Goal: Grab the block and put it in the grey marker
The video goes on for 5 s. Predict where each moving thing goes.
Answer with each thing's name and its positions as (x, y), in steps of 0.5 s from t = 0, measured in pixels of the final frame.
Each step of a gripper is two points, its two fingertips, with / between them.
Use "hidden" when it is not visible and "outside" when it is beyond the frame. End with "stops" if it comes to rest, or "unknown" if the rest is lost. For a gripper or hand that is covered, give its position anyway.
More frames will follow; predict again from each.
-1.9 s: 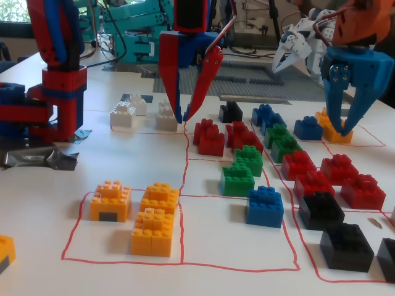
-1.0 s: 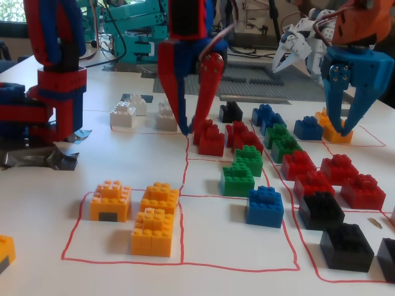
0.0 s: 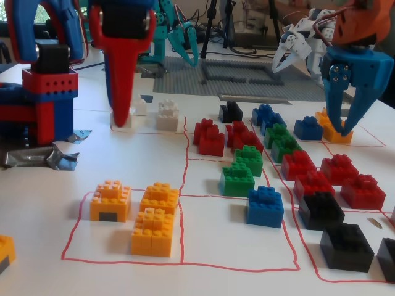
left gripper: (117, 123)/(120, 127) (101, 152)/(101, 156) (84, 180)/(81, 186) (102, 192)/(101, 199) (111, 195)/(110, 206) (99, 177)/(107, 200) (94, 171)/(115, 201) (101, 180)/(132, 207) (105, 187)/(139, 214) (106, 194)/(139, 220) (107, 194)/(133, 217)

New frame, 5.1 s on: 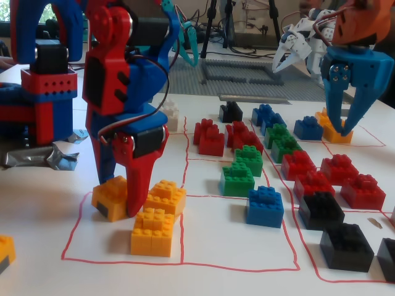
orange block with grey patch: (115, 199) (128, 134) (170, 81) (157, 65) (139, 75) (136, 90) stops
left gripper: (107, 194)/(132, 216) (115, 128)/(147, 150) (157, 85)/(181, 90) (155, 68)/(153, 72) (139, 79)/(135, 84) (136, 92)/(133, 96) (137, 90)/(131, 95) (151, 70)/(146, 74) (172, 50)/(170, 51) (187, 63)/(189, 64) (202, 76)/(207, 76)
right gripper: (339, 133)/(344, 136) (339, 133)/(344, 136) (339, 133)/(344, 136) (339, 133)/(344, 136) (339, 133)/(344, 136) (339, 133)/(344, 136) (336, 134)/(340, 137) (333, 129)/(338, 133) (334, 121)/(339, 123) (343, 113)/(352, 114) (352, 105)/(365, 105)

